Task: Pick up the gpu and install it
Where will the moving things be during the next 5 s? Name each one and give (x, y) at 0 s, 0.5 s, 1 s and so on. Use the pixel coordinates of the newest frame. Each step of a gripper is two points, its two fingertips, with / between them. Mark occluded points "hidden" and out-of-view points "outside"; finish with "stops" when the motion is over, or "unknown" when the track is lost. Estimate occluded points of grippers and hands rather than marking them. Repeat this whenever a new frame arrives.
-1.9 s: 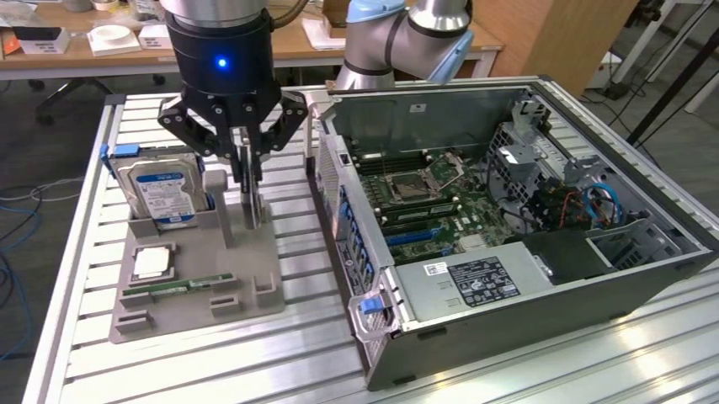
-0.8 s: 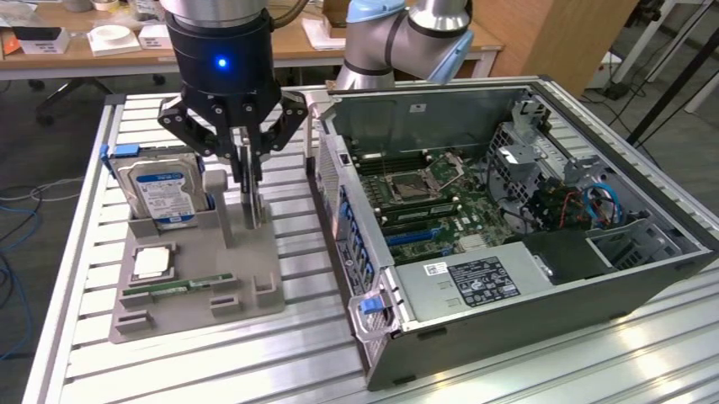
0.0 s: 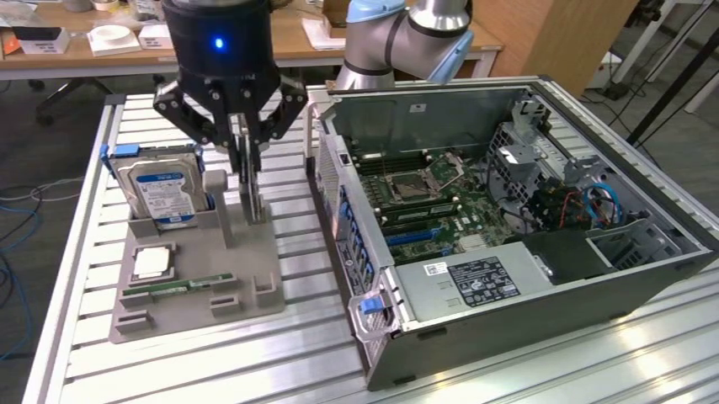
graphics card: (246, 171) (244, 154) (242, 140) (243, 137) (245, 134) (249, 131) (265, 129) (284, 128) (299, 127) (304, 127) (305, 127)
gripper: (255, 168)/(239, 169) (253, 152)/(237, 153) (251, 136)/(234, 137) (251, 131)/(233, 132) (251, 131)/(233, 132) (258, 131)/(241, 132) (273, 129)/(256, 130) (292, 128)/(276, 128) (308, 126)/(292, 127) stops

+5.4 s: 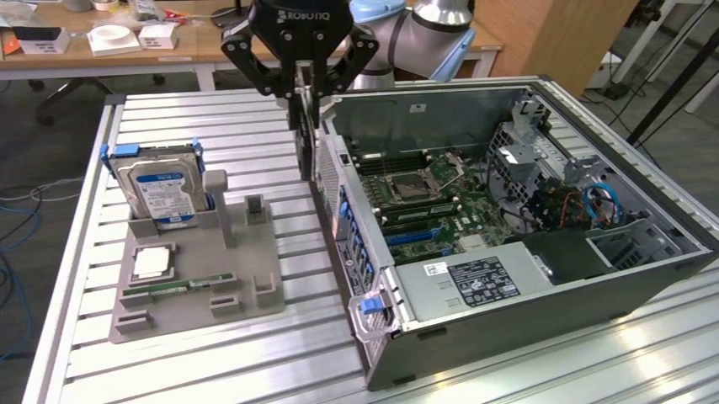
graphics card: (306, 127) (310, 126) (315, 125) (321, 124) (328, 124) (336, 123) (344, 123) (352, 122) (361, 122) (371, 121) (382, 120)
gripper: (311, 126)/(295, 127) (316, 126)/(300, 126) (321, 125)/(305, 126) (327, 124)/(311, 125) (334, 124)/(319, 125) (342, 123)/(326, 124) (350, 122)/(335, 123) (358, 121)/(343, 122) (367, 121)/(352, 121) (378, 119)/(364, 120) (389, 118)/(375, 119)

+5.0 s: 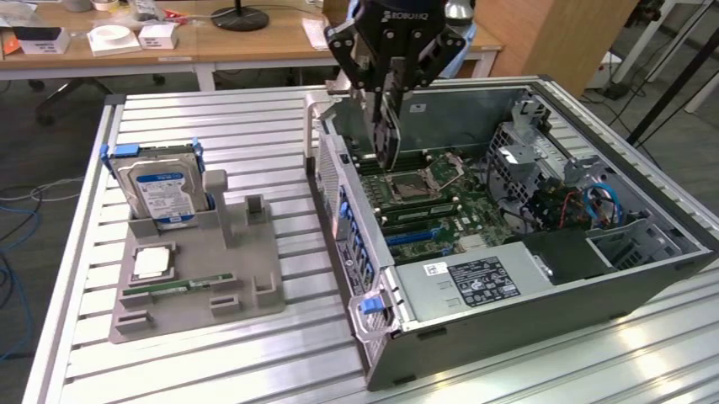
graphics card: (382, 120) (394, 119) (405, 118) (417, 117) (429, 115) (441, 114) (453, 112) (464, 110) (473, 109) (482, 108) (484, 107)
gripper: (389, 118)/(375, 119) (401, 117)/(387, 118) (413, 116)/(399, 117) (425, 115)/(411, 115) (437, 113)/(424, 114) (449, 112)/(436, 112) (461, 111)/(448, 111) (472, 109)/(460, 110) (483, 108)/(471, 109) (493, 107)/(481, 108) (497, 107)/(485, 107)

